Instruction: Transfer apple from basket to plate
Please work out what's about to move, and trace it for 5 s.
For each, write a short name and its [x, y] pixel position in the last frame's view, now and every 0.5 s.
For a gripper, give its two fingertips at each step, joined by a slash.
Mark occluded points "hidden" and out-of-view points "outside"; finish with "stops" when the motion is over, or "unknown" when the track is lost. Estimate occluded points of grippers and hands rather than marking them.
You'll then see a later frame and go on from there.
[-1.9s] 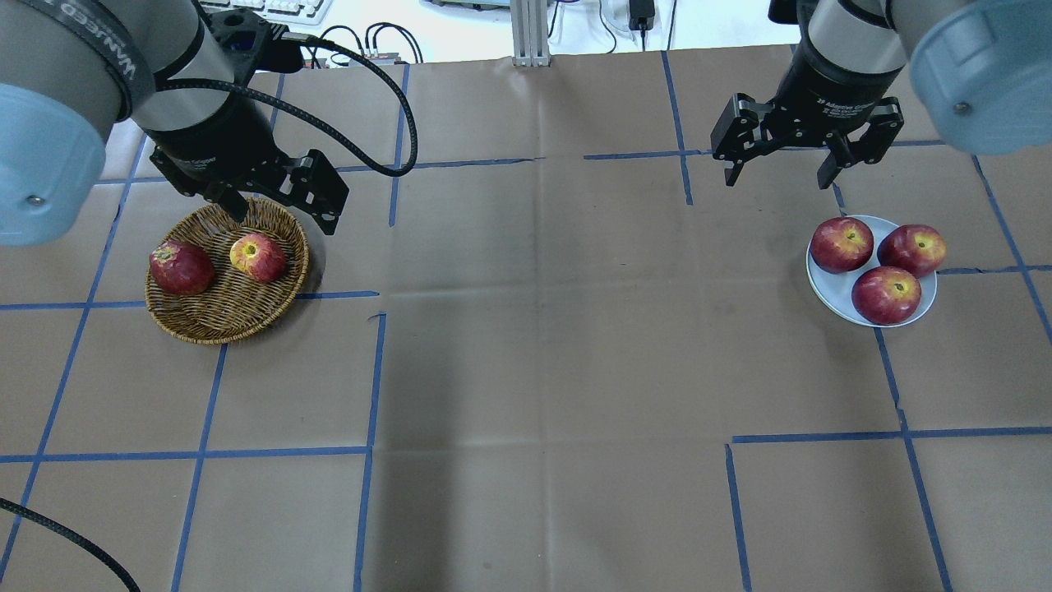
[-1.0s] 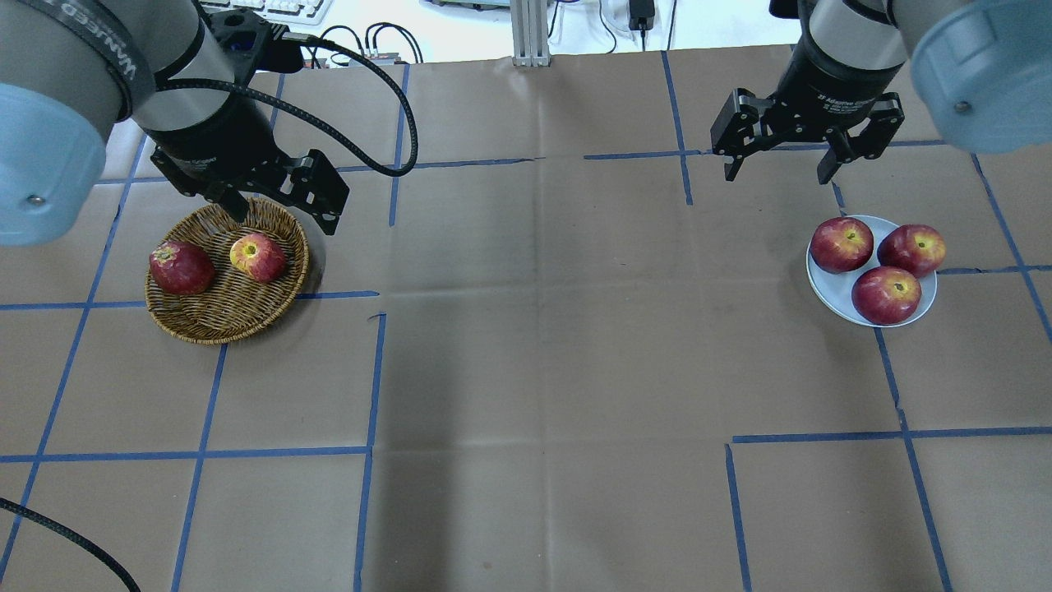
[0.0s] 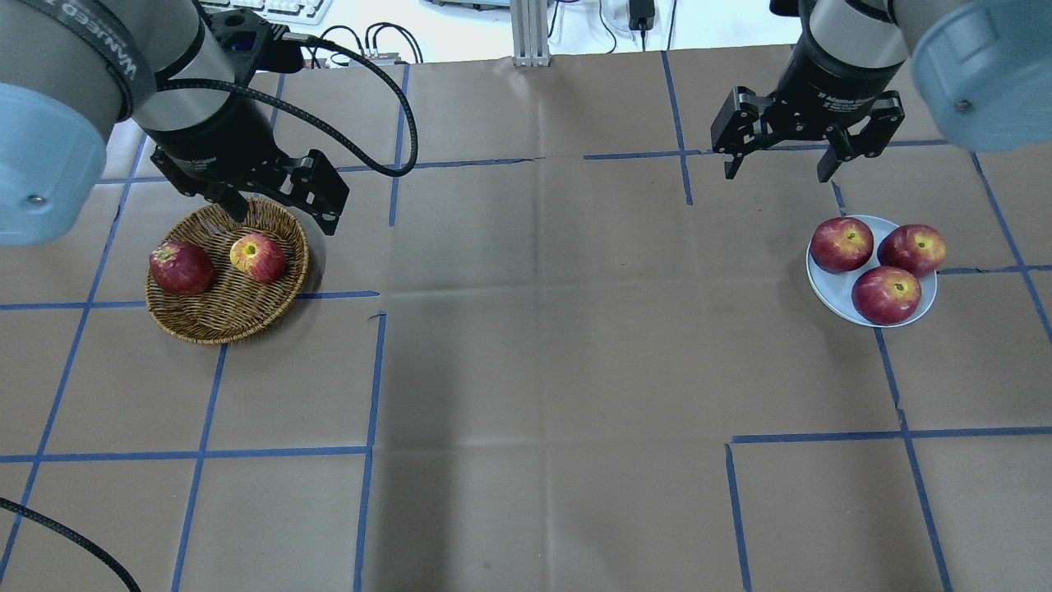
robot's left gripper: [249, 215]/[330, 227] [249, 215]/[331, 227] [249, 215]/[331, 227] [248, 215]/[329, 227] [238, 215]/[320, 226] [202, 209]/[281, 222] [178, 198]/[241, 212] [205, 200]/[254, 219] [226, 218]/[272, 237] [240, 241]/[284, 259] [246, 244]/[287, 261]

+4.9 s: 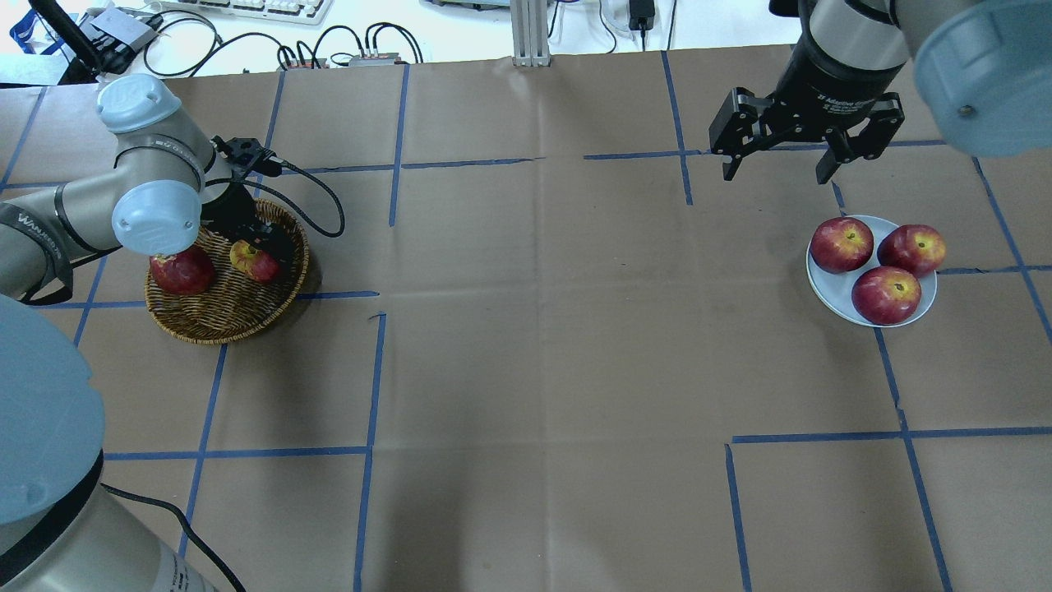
red-yellow apple: [258, 257] [256, 255] [258, 242] [351, 226] [477, 240] [528, 253] [537, 266] stops
robot's left gripper: [245, 244]/[287, 261] [253, 250]/[284, 263] [256, 229]/[285, 237] [345, 213]/[379, 218] [468, 236]/[502, 237] [519, 253]/[552, 254] [522, 262]/[554, 263] [523, 265]/[556, 266] [525, 268]/[558, 269] [517, 262]/[567, 264] [492, 222]/[552, 222]

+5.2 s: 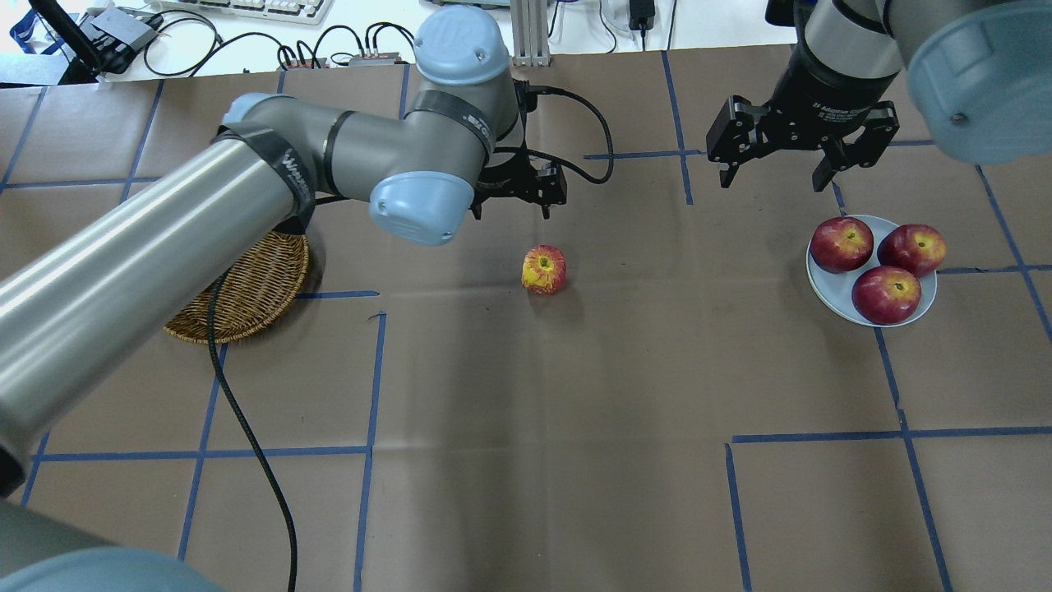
red-yellow apple: [544, 270] [544, 270] [544, 270] [544, 270] [544, 271] [558, 264] [597, 239] [635, 214] [661, 197] [886, 201] [909, 240]
robot's left gripper: [465, 208]/[529, 207] [342, 194]/[417, 198] [252, 201]/[339, 209] [242, 202]/[330, 212] [243, 203]/[330, 212] [246, 207]/[332, 215] [245, 215]/[332, 223] [245, 220]/[331, 229] [247, 218]/[334, 226] [250, 216]/[336, 223] [256, 217]/[342, 223]
robot's right gripper: [727, 182]/[812, 186] [702, 179]/[785, 185] [563, 208]/[635, 215] [519, 241]/[581, 245] [518, 263]/[575, 266] [522, 270]/[574, 272] [531, 265]/[567, 267] [554, 231]/[590, 232] [692, 192]/[732, 189] [847, 205]/[886, 195] [879, 247]/[915, 238]

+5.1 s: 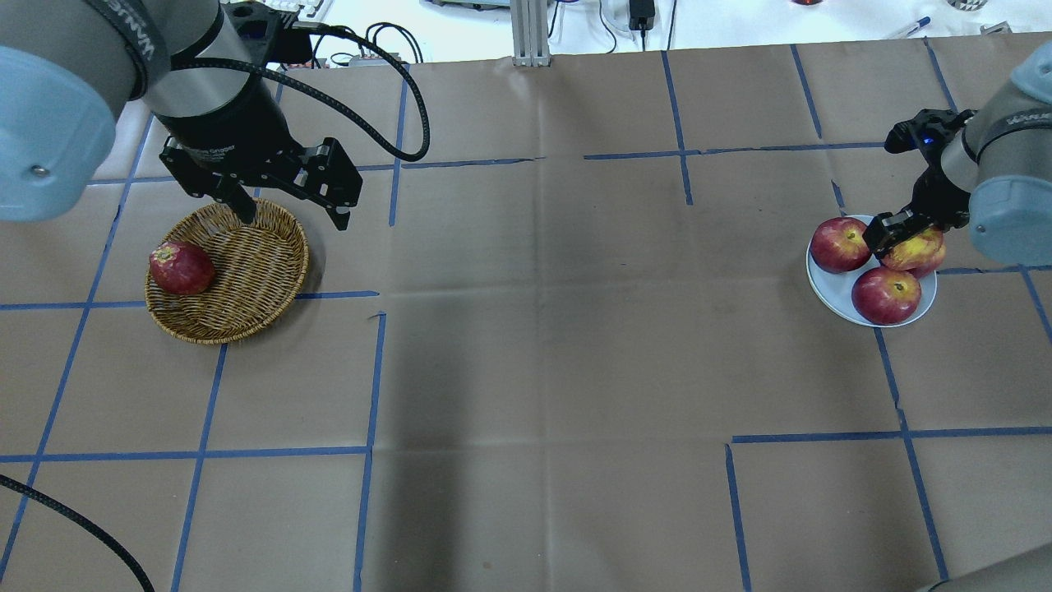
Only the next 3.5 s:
robot's right gripper: [879, 249]/[914, 239] [879, 244]/[914, 234] [871, 243]/[925, 229] [877, 209]/[939, 192] [861, 170]/[932, 157] [782, 188]/[864, 184] [762, 201]/[850, 197] [756, 209]/[845, 208]

